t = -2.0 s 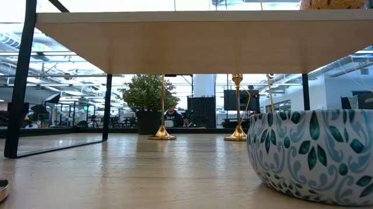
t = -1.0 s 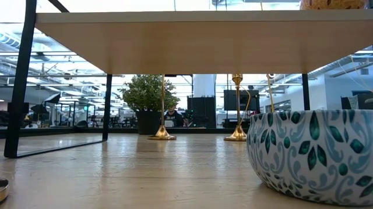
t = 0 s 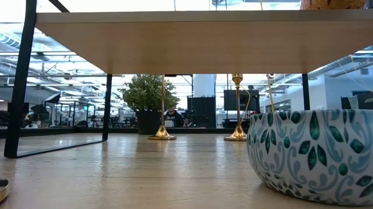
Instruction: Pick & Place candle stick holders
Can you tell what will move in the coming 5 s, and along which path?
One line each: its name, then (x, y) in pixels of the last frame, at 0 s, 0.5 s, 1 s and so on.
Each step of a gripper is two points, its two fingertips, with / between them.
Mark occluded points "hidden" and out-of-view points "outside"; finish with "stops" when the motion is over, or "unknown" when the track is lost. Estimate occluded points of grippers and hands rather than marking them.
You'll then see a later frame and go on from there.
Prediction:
white bowl with teal leaf pattern: (322, 157) (322, 157) (322, 157) (322, 157) (322, 157) (322, 157) (322, 157) (322, 157) (322, 157) (338, 156) (352, 155)
black robot gripper: outside (333, 10)/(339, 10) outside outside outside (299, 55)/(309, 56) (318, 74)/(328, 75) (318, 88)/(332, 91) (332, 101)/(347, 110) (358, 115)/(363, 120) (372, 117)/(372, 120)

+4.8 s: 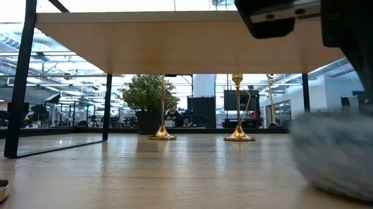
white bowl with teal leaf pattern: (347, 156) (358, 154) (358, 154) (358, 154) (358, 154) (358, 154) (359, 153) (361, 149) hidden hidden hidden
black robot gripper: (372, 123)/(372, 127) (372, 107)/(372, 110) (372, 102)/(372, 107) (372, 99)/(372, 105) (369, 94)/(372, 100) (367, 96)/(372, 100) (372, 114)/(372, 117) (372, 116)/(372, 119) outside outside outside

